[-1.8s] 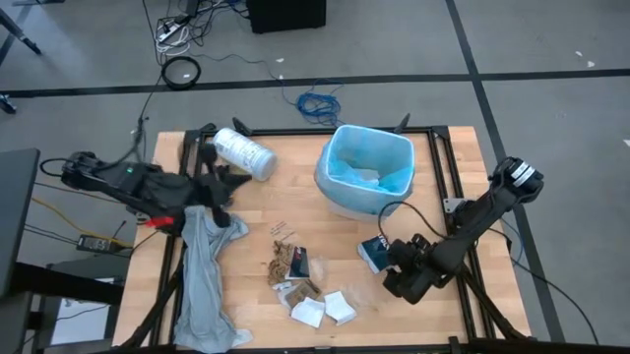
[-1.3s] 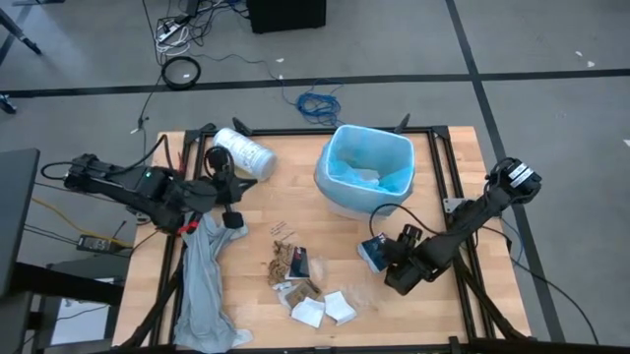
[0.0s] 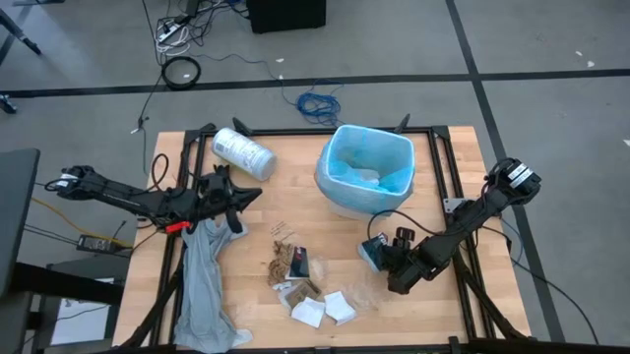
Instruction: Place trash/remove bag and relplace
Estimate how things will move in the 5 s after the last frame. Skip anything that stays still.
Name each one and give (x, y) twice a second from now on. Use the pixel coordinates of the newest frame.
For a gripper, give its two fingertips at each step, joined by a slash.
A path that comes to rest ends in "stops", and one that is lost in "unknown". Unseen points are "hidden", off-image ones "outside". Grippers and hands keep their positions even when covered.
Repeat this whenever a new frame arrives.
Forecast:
dark blue paper packet: (375, 254) (375, 254) (375, 254) (375, 254) (378, 253) (364, 259) (345, 207) (354, 193) (362, 178) stops
robot's right gripper: (387, 267)/(389, 252) (380, 269)/(382, 254) (376, 269)/(378, 255) (380, 271)/(381, 256) (380, 266)/(380, 265) (369, 261)/(369, 261) (353, 213)/(353, 213) (373, 153)/(373, 153) (372, 178)/(373, 176) (367, 181)/(372, 168) (368, 246)/(371, 232)

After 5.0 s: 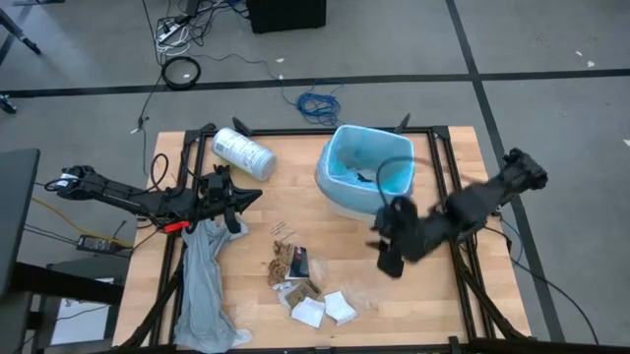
clear plastic wrapper: (368, 288) (368, 288) (368, 288) (367, 288) (364, 288) (364, 288) (364, 287) (366, 282) (360, 277) (352, 221) (376, 144)
robot's right gripper: (368, 246)/(371, 232) (368, 279)/(373, 268) (368, 268)/(374, 256) (359, 281)/(364, 267) (364, 268)/(365, 267) (363, 270)/(363, 270) (365, 276)/(369, 263) (376, 266)/(379, 258) (361, 273)/(361, 273) (362, 217)/(362, 217) (388, 137)/(388, 137)

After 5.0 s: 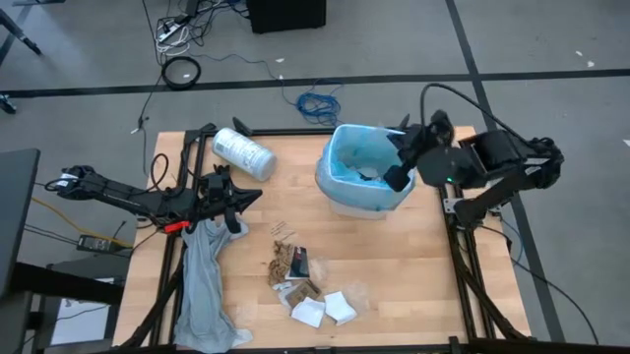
clear plastic wrapper: (376, 144) (366, 158) (364, 169) stops
clear plastic wrapper: (355, 298) (355, 298) (355, 298) (355, 298) (355, 298) (348, 294) (348, 289) (345, 286) (340, 280) (338, 276) (337, 271)
white paper scrap: (339, 308) (339, 308) (339, 308) (339, 308) (339, 308) (338, 306) (340, 302) (340, 302) (340, 299) (344, 296) (348, 298)
robot's right gripper: (388, 137)/(388, 137) (377, 162)/(380, 157) (350, 208)/(353, 188) (354, 290)/(356, 271) (354, 311)/(357, 294) (357, 298)/(358, 295) (357, 277)/(357, 277) (352, 282)/(354, 274) (355, 301)/(358, 284) (364, 288)/(364, 287) (363, 290)/(363, 290)

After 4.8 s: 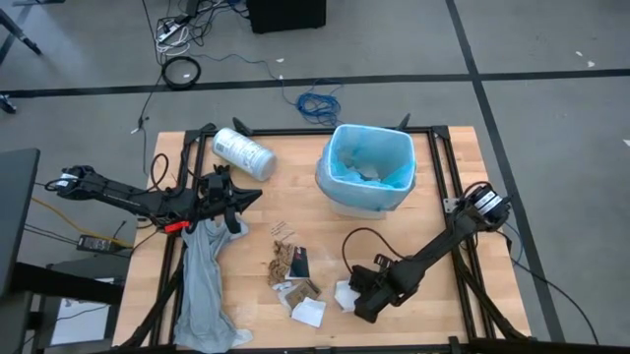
clear plastic wrapper: (338, 274) (335, 266) (333, 257) (333, 253) (335, 256) (338, 260) (340, 261) (342, 260) (342, 259) (336, 252) (338, 214)
robot's right gripper: (364, 289)/(364, 289) (360, 283)/(360, 283) (345, 259)/(345, 259) (342, 247)/(342, 247) (356, 259)/(359, 247) (356, 264)/(359, 250) (358, 267)/(362, 255) (360, 260)/(364, 248) (363, 259)/(364, 255) (347, 258)/(347, 258) (329, 200)/(329, 200)

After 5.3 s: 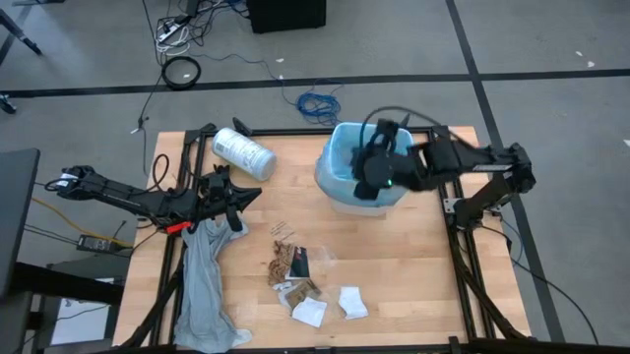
dark blue paper packet: hidden (366, 176) (366, 176) (362, 175) (350, 172) (339, 169) (332, 167) stops
bin with blue liner: (365, 168) (365, 168) (365, 168) (361, 167) (350, 164) (338, 162) (332, 160) stops
clear plastic wrapper: hidden (366, 169) (366, 168) (362, 166) (351, 163) (340, 160) (334, 158) stops
clear plastic wrapper: (348, 175) (354, 157) (361, 161) (360, 162) (350, 160) (339, 157) (333, 155) stops
robot's right gripper: (354, 150)/(354, 150) (370, 158)/(372, 151) (413, 126)/(414, 125) (416, 155)/(416, 155) (388, 157)/(388, 157) (404, 169)/(404, 169) (372, 253)/(372, 251) (355, 300)/(355, 283) (345, 295)/(345, 280) (349, 284)/(349, 281) (342, 262)/(342, 262)

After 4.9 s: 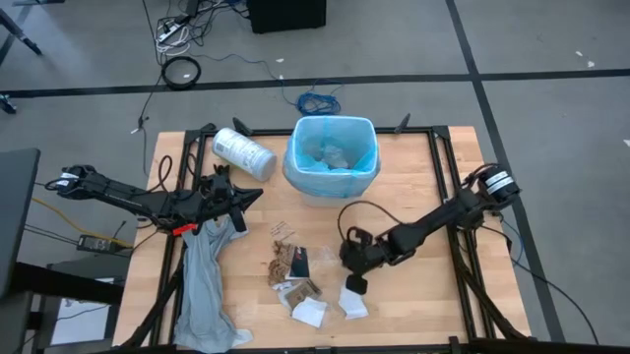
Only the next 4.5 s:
robot's right gripper: (343, 267)/(343, 267) (340, 285)/(338, 275) (340, 293)/(337, 278) (341, 283)/(340, 279) (332, 269)/(332, 269) (319, 198)/(319, 198) (348, 132)/(348, 132) (349, 151)/(350, 137) (401, 195)/(404, 179) (362, 211)/(364, 202)

